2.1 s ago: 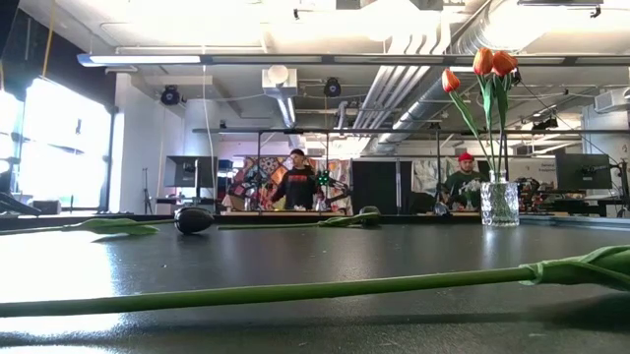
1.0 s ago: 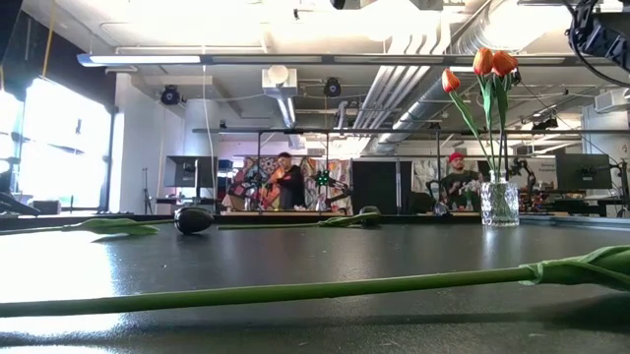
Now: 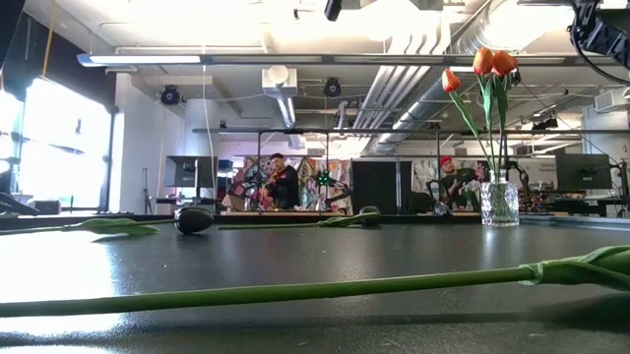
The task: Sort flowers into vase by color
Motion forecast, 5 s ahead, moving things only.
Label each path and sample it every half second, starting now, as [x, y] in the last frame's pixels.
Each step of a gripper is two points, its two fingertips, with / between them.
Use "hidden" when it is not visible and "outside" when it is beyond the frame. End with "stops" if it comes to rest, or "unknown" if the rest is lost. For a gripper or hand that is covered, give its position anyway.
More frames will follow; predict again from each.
artificial tulip with long green stem: [399, 284] [399, 284] [399, 284] [399, 284] [399, 284] [399, 284] [409, 280] [440, 230] [443, 45] hidden hidden
left gripper: outside [403, 4]/[406, 0] [390, 48]/[401, 37] [415, 48]/[434, 20] [488, 118]/[521, 78] [502, 219]/[576, 186] [509, 262]/[557, 247] [522, 235]/[532, 237] [508, 31]/[514, 32] outside outside

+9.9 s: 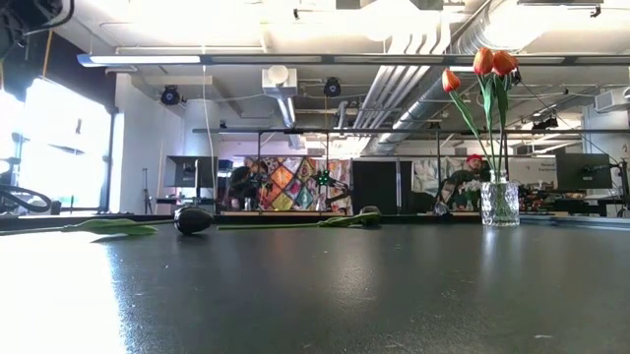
left gripper: outside outside outside outside outside outside outside outside [255, 81]/[271, 57] [264, 137]/[283, 122] [273, 177]/[289, 168]

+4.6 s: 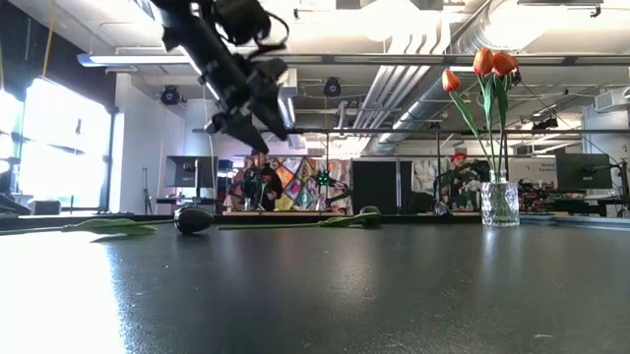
dark tulip with green leaves: [325, 222] [325, 222] [325, 222] [325, 222] [325, 222] [325, 222] [325, 222] [325, 222] [326, 222] [337, 172] [345, 43]
left gripper: [267, 151]/[285, 139] [275, 184]/[290, 175] [279, 212]/[295, 207] [288, 219]/[302, 218] [287, 224]/[296, 226] [288, 225]/[294, 226] [289, 225]/[293, 226] [288, 226]/[292, 227] [287, 226]/[291, 227] [305, 172]/[309, 172] [332, 50]/[336, 49]

